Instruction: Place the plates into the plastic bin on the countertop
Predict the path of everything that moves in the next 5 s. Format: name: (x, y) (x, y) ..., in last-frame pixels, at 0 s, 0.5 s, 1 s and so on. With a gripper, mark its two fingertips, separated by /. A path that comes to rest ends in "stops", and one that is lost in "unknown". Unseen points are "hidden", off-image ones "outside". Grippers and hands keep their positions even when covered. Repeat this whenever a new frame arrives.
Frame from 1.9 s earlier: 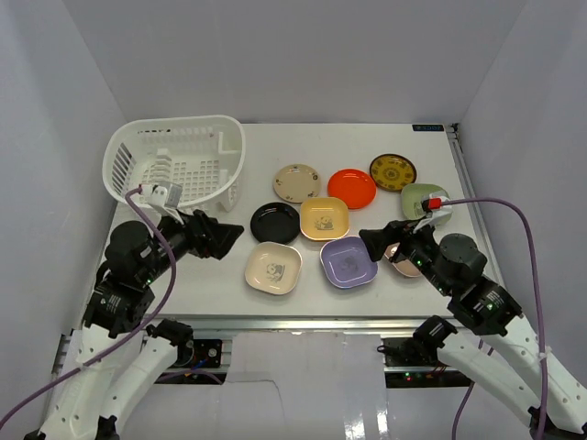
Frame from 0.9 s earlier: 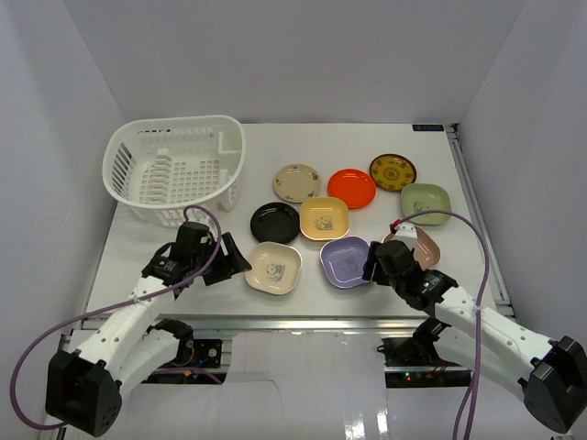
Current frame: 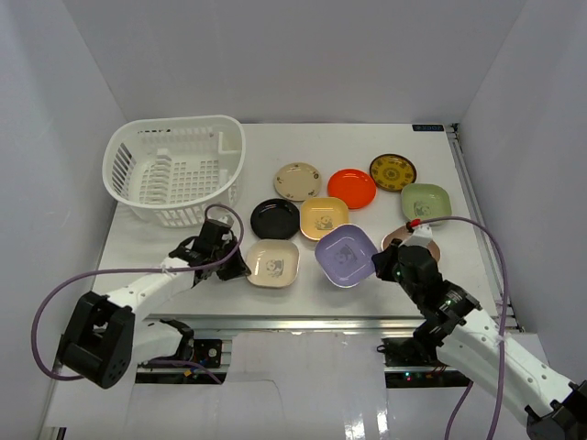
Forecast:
cream square plate: (272, 263) (259, 160) (218, 171) (194, 180) (192, 183) hidden hidden (195, 178) stops
purple square plate: (347, 256) (339, 231) (306, 206) (266, 175) (220, 153) (183, 186) (182, 191) stops
yellow square plate: (325, 219) (325, 219) (325, 219) (325, 219) (325, 219) (325, 219) (325, 219) (325, 219) (325, 219) (329, 224) (324, 195)
brown square plate: (411, 251) (411, 251) (411, 251) (411, 251) (411, 251) (411, 251) (411, 251) (411, 251) (407, 252) (399, 249) (400, 228)
robot's left gripper: (250, 272)/(250, 272) (232, 174)/(232, 174) (181, 175)/(181, 175) (166, 192)/(188, 176) (143, 148)/(168, 130) (187, 208)/(208, 199) (256, 236)/(274, 231) (291, 219)/(311, 218) (295, 223)/(311, 223) (303, 224)/(305, 224) (302, 202)/(302, 202)
robot's right gripper: (373, 256)/(373, 256) (368, 228)/(368, 228) (348, 215)/(348, 215) (293, 161)/(293, 161) (244, 134)/(244, 134) (202, 174)/(217, 167) (309, 165)/(319, 163) (429, 236)/(447, 250) (430, 261)/(434, 265) (423, 260)/(423, 260) (427, 229)/(427, 229)

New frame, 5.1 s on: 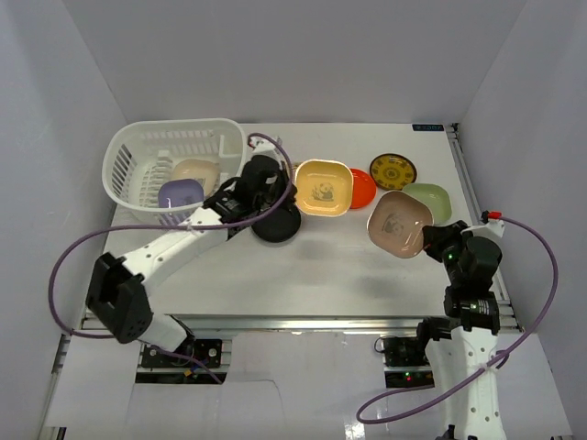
yellow square plate: (323, 188) (194, 126) (194, 167) hidden (194, 166) stops
brown square plate: (400, 224) (368, 225) (265, 184) (204, 175) (181, 192) stops
orange round plate: (351, 188) (351, 188) (351, 188) (351, 188) (351, 188) (351, 188) (351, 188) (351, 189) (343, 192) (293, 142) (196, 180)
green square plate: (426, 203) (426, 203) (426, 203) (426, 203) (426, 203) (426, 203) (424, 206) (418, 212) (406, 205) (382, 174) (251, 150)
robot's left gripper: (293, 188)/(293, 188) (169, 142)/(169, 142) (152, 178)/(174, 157) (144, 146)/(169, 130) (206, 158)/(227, 148) (302, 212)/(327, 210) (318, 200)/(342, 198) (328, 197)/(338, 195) (321, 203)/(321, 203) (243, 130)/(243, 130) (159, 185)/(159, 184)
robot's right gripper: (425, 227)/(425, 227) (390, 221)/(390, 221) (284, 166)/(284, 166) (214, 147)/(214, 147) (246, 138)/(263, 135) (447, 215)/(463, 233) (437, 223)/(440, 227) (442, 222)/(442, 222) (428, 219)/(428, 219) (413, 175)/(413, 175) (279, 143)/(279, 143)

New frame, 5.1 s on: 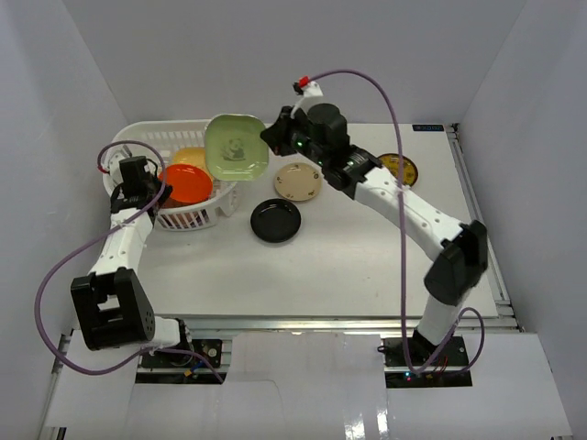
orange round plate: (185, 184) (190, 192) (193, 194) (194, 195) (194, 195) (194, 193) (194, 192) (194, 193) (193, 194) stops
green square plate: (237, 148) (205, 180) (181, 195) (180, 196) (180, 196) (180, 194) (180, 193) hidden hidden hidden hidden
black round plate: (275, 220) (275, 220) (275, 220) (275, 220) (277, 219) (285, 215) (286, 225) (235, 144) (180, 191) (181, 197) hidden
yellow patterned round plate: (394, 172) (394, 172) (394, 172) (394, 172) (394, 172) (392, 173) (397, 167) (372, 147) (262, 137) (187, 170) (182, 197)
robot's left gripper: (160, 193)/(165, 187) (126, 157)/(148, 134) (185, 210)/(202, 196) (258, 251)/(276, 242) (257, 244)/(273, 231) (267, 226)/(270, 223) (264, 231)/(264, 231) (198, 151)/(198, 151) (153, 206)/(167, 187) (120, 154)/(140, 128) (205, 168)/(226, 153)
robot's right gripper: (263, 133)/(263, 133) (222, 154)/(222, 154) (219, 159)/(230, 156) (413, 180)/(427, 191) (407, 191)/(415, 204) (406, 184)/(406, 184) (413, 184)/(413, 184) (394, 165)/(394, 165) (279, 135)/(279, 135) (209, 168)/(212, 168) (268, 138)/(280, 140)

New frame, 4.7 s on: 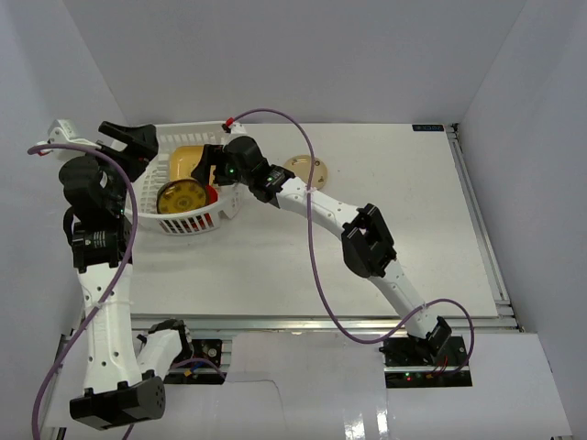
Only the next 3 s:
beige round plate: (304, 173) (304, 173) (301, 172) (269, 154) (209, 132) (184, 195) (184, 195)
robot's left gripper: (132, 148)/(152, 126) (225, 187)/(246, 178) (235, 218)/(253, 228) (224, 216)/(247, 226) (190, 181)/(220, 191) (175, 176)/(207, 180) (179, 181)/(209, 181)
robot's right gripper: (194, 172)/(214, 170) (324, 142)/(337, 147) (319, 181)/(329, 188) (322, 175)/(322, 175) (228, 128)/(228, 128) (205, 168)/(226, 168) (278, 185)/(301, 175)

